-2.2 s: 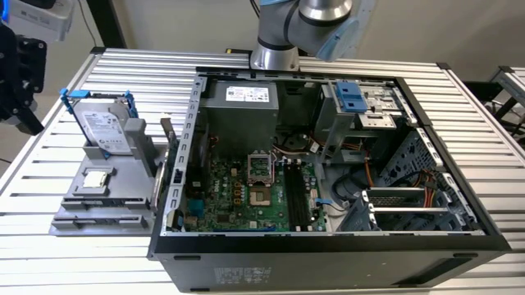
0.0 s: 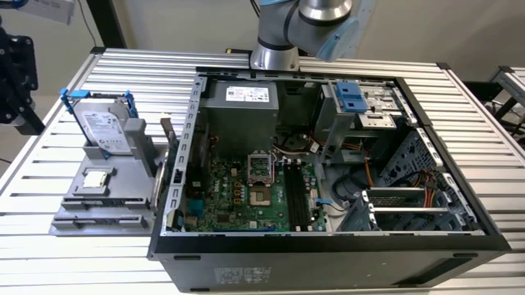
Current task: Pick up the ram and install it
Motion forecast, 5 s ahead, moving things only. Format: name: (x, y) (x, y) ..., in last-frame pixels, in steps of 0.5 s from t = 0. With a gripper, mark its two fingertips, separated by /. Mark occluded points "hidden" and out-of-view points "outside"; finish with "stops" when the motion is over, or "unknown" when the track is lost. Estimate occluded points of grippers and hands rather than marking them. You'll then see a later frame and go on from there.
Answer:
gripper: (36, 129)/(36, 129) (36, 130)/(36, 130) (36, 130)/(36, 130) (36, 130)/(36, 130) (45, 98)/(12, 150) (45, 98)/(12, 150) (46, 100)/(13, 152) (48, 102)/(15, 154) (49, 104)/(17, 156) (50, 106)/(19, 158) (52, 108)/(21, 160)

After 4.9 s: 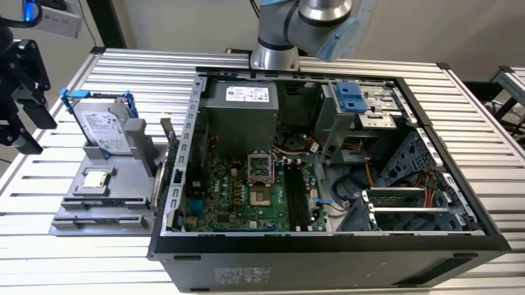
gripper: (51, 108)/(21, 159) (52, 110)/(22, 161) (54, 112)/(24, 163) (55, 114)/(26, 165) (57, 116)/(28, 167) (58, 118)/(30, 169) (60, 120)/(32, 171) (61, 123)/(34, 174) (62, 125)/(36, 176) (64, 127)/(37, 178) (65, 130)/(39, 180)

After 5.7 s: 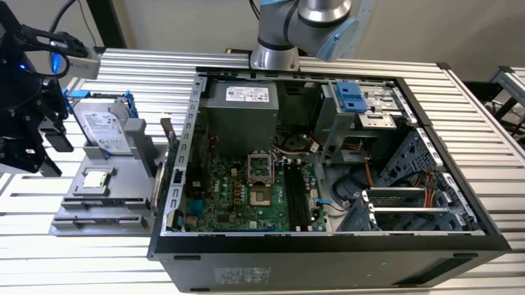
gripper: (67, 133)/(42, 183) (69, 136)/(44, 185) (70, 138)/(46, 188) (71, 141)/(47, 191) (71, 144)/(48, 194) (72, 147)/(49, 197) (73, 150)/(50, 200) (74, 152)/(51, 202) (76, 154)/(53, 204) (77, 156)/(55, 206) (79, 158)/(57, 207)

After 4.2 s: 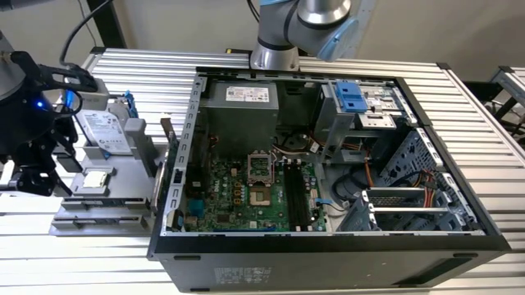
gripper: (77, 155)/(54, 205) (78, 157)/(56, 206) (79, 159)/(58, 208) (81, 161)/(59, 210) (82, 163)/(61, 212) (83, 165)/(62, 214) (83, 168)/(63, 217) (84, 170)/(64, 220) (85, 173)/(65, 222) (85, 176)/(65, 225) (85, 179)/(65, 228)

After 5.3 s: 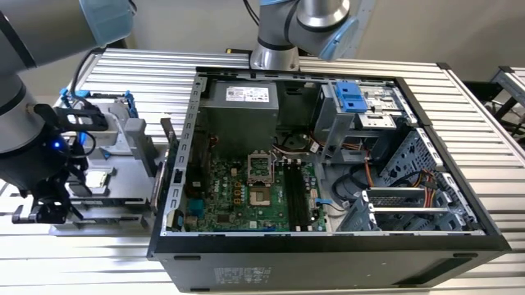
gripper: (85, 180)/(66, 230) (86, 182)/(67, 232) (87, 184)/(68, 234) (88, 186)/(69, 235) (89, 187)/(70, 237) (90, 189)/(72, 238) (91, 190)/(73, 239) (92, 192)/(74, 240) (93, 192)/(75, 241) stops

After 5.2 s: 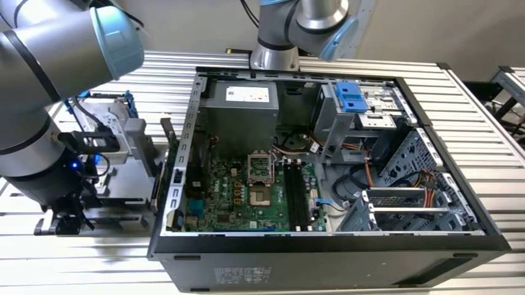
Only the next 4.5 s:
gripper: (95, 192)/(78, 240) (95, 193)/(78, 241) (94, 195)/(77, 243) (94, 195)/(77, 243) (94, 195)/(77, 243) (89, 221)/(89, 221) stops

